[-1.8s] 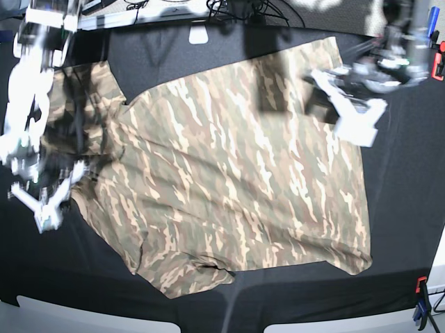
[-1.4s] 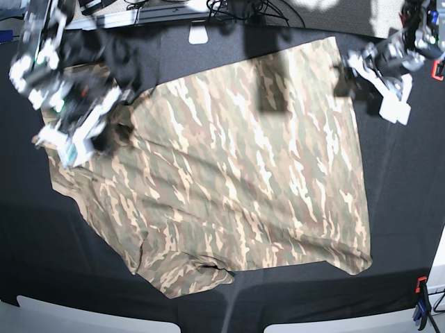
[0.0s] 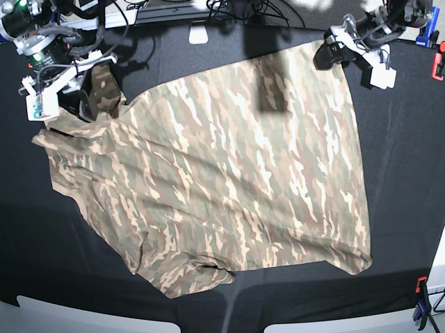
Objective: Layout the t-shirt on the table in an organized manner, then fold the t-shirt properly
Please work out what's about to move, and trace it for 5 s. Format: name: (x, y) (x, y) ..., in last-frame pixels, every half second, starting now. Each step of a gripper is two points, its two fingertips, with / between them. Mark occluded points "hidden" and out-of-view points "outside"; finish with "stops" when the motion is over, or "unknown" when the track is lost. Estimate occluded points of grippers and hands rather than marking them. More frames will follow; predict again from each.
camouflage t-shirt: (224, 170) (225, 163) (225, 155) (223, 150) stops
robot's left gripper: (326, 59)/(314, 59) (337, 66)/(337, 66) (379, 63)/(379, 63) (384, 66)/(384, 66) stops
robot's right gripper: (98, 115)/(98, 115) (98, 115)/(98, 115) (98, 113)/(98, 113) (129, 72)/(121, 79) (145, 7)/(140, 16) outside/(116, 2) (124, 13)/(122, 19) outside (144, 8)/(139, 23) (142, 15)/(139, 29) (134, 11)/(134, 25)

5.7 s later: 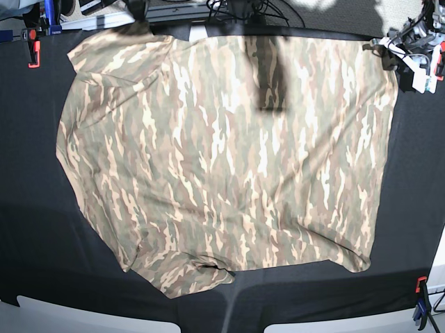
robot's right gripper: (140, 16)/(140, 16) (140, 17)/(140, 17) (135, 20)/(134, 25) (132, 26)/(130, 31) (147, 25)/(145, 30) (150, 20)/(146, 25) (154, 21)/(149, 26) (150, 17)/(138, 28) outside/(126, 6) (137, 21)/(128, 38) (136, 22)/(130, 39)

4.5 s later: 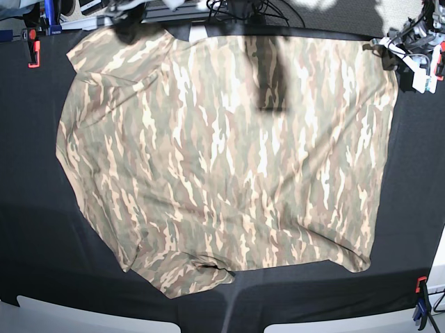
robot's right gripper: (137, 21)/(128, 38) (136, 22)/(130, 39) (153, 20)/(145, 33) (147, 22)/(138, 34) (125, 24)/(114, 35) (139, 17)/(127, 31) (133, 26)/(122, 37) (133, 25)/(122, 36) (133, 25)/(122, 38) (133, 33)/(132, 34) (134, 33)/(134, 34)

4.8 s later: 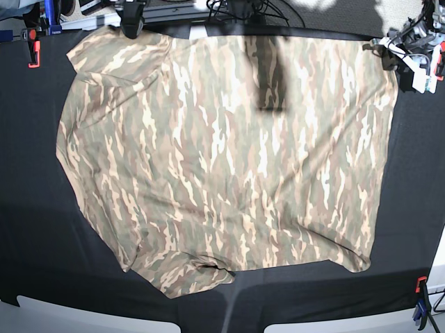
camouflage t-shirt: (222, 150) (224, 152) (225, 154) (226, 158) (226, 164) (226, 164) (223, 173) (220, 176) stops
robot's left gripper: (384, 67)/(383, 67) (383, 66)/(383, 66) (382, 81)/(382, 81) (391, 92)/(391, 92) (391, 93)/(391, 93) (390, 92)/(390, 92) (398, 123)/(398, 123) (380, 112)/(380, 112) (396, 108)/(382, 106) (368, 111)/(356, 111) (373, 98)/(363, 98)
robot's right gripper: (133, 34)/(132, 34) (135, 33)/(134, 34) (146, 46)/(145, 47) (167, 79)/(166, 80) (186, 94)/(185, 95) (183, 88)/(182, 89) (145, 126)/(144, 127) (152, 142)/(151, 143) stops

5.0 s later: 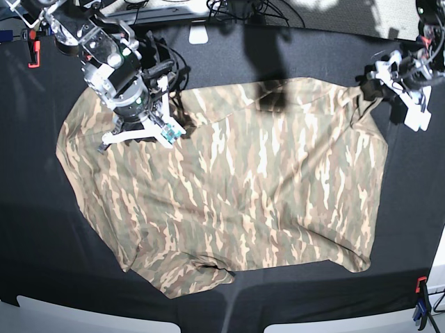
camouflage t-shirt: (219, 176) (220, 176) (220, 178) (219, 188) (218, 191) stops
robot's left gripper: (373, 98)/(363, 98) (359, 91)/(359, 91) (393, 111)/(392, 111) (397, 126)/(397, 126) (397, 143)/(397, 143) (376, 181)/(376, 181) (365, 179)/(361, 180) (359, 161)/(349, 162) (365, 201)/(355, 202) (335, 168)/(327, 168) (329, 139)/(321, 139)
robot's right gripper: (152, 141)/(151, 142) (152, 141)/(151, 142) (153, 142)/(152, 143) (150, 167)/(149, 168) (121, 193)/(120, 194) (122, 191)/(121, 192) (122, 192)/(121, 193) (122, 192)/(121, 193) (134, 187)/(133, 188) (139, 192)/(138, 193) (138, 220)/(138, 221)

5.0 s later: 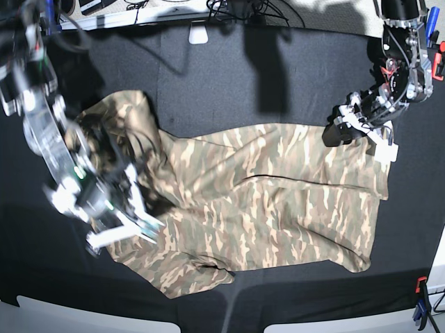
robot's right gripper: (138, 220)/(138, 221) (171, 239)/(170, 240) (185, 216)/(180, 230) (185, 199)/(175, 216) (148, 203)/(136, 214) (155, 192)/(144, 199) (162, 198)/(152, 205) (157, 197)/(146, 204) (152, 195)/(143, 202) (154, 189)/(145, 194) (153, 192)/(153, 192)

